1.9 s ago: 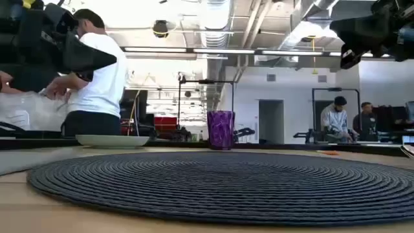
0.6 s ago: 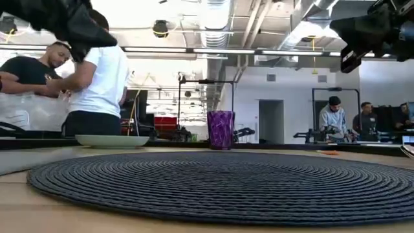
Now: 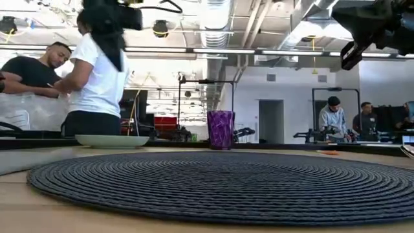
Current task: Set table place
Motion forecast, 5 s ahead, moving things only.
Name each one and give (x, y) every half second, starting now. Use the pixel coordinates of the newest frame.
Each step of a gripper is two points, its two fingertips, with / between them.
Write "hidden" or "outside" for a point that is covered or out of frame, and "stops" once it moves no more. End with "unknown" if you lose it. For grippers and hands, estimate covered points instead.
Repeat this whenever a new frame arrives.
left gripper: (121, 71)/(125, 50) (146, 39)/(124, 50) (157, 24)/(134, 33) (167, 31)/(141, 37) (167, 34)/(142, 39) (168, 37)/(142, 41) stops
right gripper: (332, 14)/(343, 69) (343, 10)/(354, 75) (338, 66)/(388, 88) (344, 63)/(390, 49) (333, 91)/(365, 84) (322, 120)/(340, 120) (316, 140)/(328, 143) (318, 146)/(331, 146) (319, 149)/(326, 149) (320, 147)/(324, 146) (320, 140)/(326, 139)

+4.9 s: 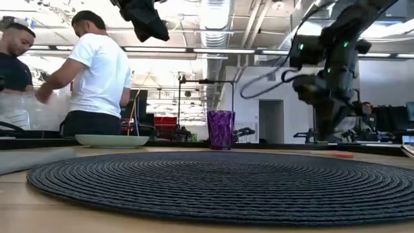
knife with orange handle: (325, 154) (326, 154) (326, 155) (326, 155) (326, 155) (325, 155) (325, 155) (325, 155) (331, 155) (338, 157) (332, 157)
right gripper: (321, 139)/(326, 138) (318, 145)/(327, 144) (316, 150)/(329, 150) (317, 152)/(329, 152) (322, 150)/(328, 150) (320, 147)/(325, 145) (308, 143)/(317, 142) (311, 152)/(323, 151) (319, 155)/(324, 154) (320, 155)/(325, 154) (319, 142)/(324, 140)

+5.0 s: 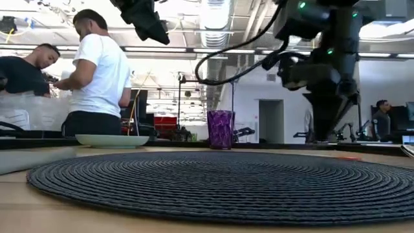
knife with orange handle: (332, 157) (332, 157) (332, 157) (332, 157) (332, 157) (335, 157) (339, 158) (327, 156) stops
left gripper: (168, 43)/(144, 41) (174, 58)/(146, 64) (179, 72)/(148, 87) (169, 143)/(160, 126) (162, 164)/(162, 135) stops
right gripper: (319, 142)/(324, 140) (319, 144)/(325, 142) (320, 146)/(325, 144) (320, 146)/(325, 144) (311, 145)/(318, 144) (314, 154)/(322, 152) (323, 156)/(329, 155) (306, 124)/(310, 122) (310, 136)/(314, 134) (312, 150)/(317, 148) (322, 155)/(327, 153)

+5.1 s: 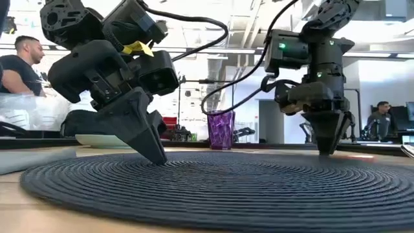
round dark woven placemat: (235, 190) (249, 184) (250, 183) stops
knife with orange handle: (325, 156) (336, 158) (339, 159) (339, 159) (338, 159) (334, 160) (331, 161) stops
left gripper: (164, 164)/(164, 135) (177, 162)/(174, 155) (178, 161)/(175, 155) stops
right gripper: (324, 155)/(330, 154) (316, 139)/(319, 137) (345, 137)/(349, 135) (340, 148)/(344, 147) (335, 155)/(339, 154) (331, 157)/(335, 155) (327, 158)/(331, 157) (336, 152)/(341, 150) (356, 148)/(360, 147) (371, 152)/(376, 150) (369, 155)/(374, 153)

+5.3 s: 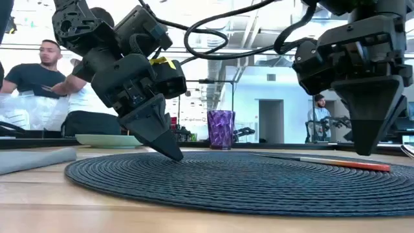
round dark woven placemat: (252, 182) (251, 182) (251, 182) (242, 182) (233, 182) (225, 180) (234, 174) (222, 171) (216, 170) stops
knife with orange handle: (330, 162) (328, 162) (328, 162) (321, 162) (314, 162) (307, 163) (308, 163) (300, 162) (295, 162) stops
left gripper: (180, 161)/(177, 155) (200, 22)/(168, 61) (135, 115)/(155, 98) (112, 137)/(127, 126) (90, 158)/(100, 153) (85, 164)/(92, 162) (105, 160)/(112, 159) (116, 133)/(116, 134) (164, 28)/(138, 36) (153, 17)/(128, 28) (150, 20)/(127, 29)
right gripper: (363, 155)/(368, 153) (316, 141)/(322, 139) (343, 98)/(347, 96) (349, 91)/(353, 90) (355, 85)/(359, 84) (357, 82)/(361, 82) (358, 82)/(362, 82) (372, 81)/(376, 79) (413, 74)/(413, 71) outside outside

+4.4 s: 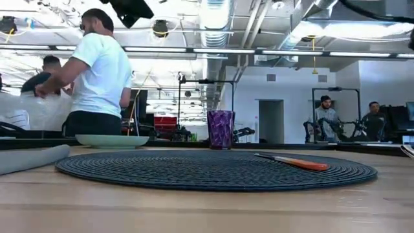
spoon with orange handle: (409, 151) (409, 151) (409, 151) (409, 151) (402, 151) (384, 146) (346, 126) (305, 126) (299, 136) (295, 141) (289, 141)
left gripper: (153, 16)/(128, 28) (151, 19)/(127, 29) (148, 22)/(126, 29) (146, 24)/(125, 30) (146, 24)/(126, 30) (146, 25)/(127, 30) (142, 32)/(126, 34) (140, 37)/(125, 37) stops
right gripper: outside outside outside outside outside outside (321, 127)/(326, 126) (291, 127)/(296, 126) (285, 137)/(290, 135) (281, 140)/(287, 140) (279, 141)/(284, 140)

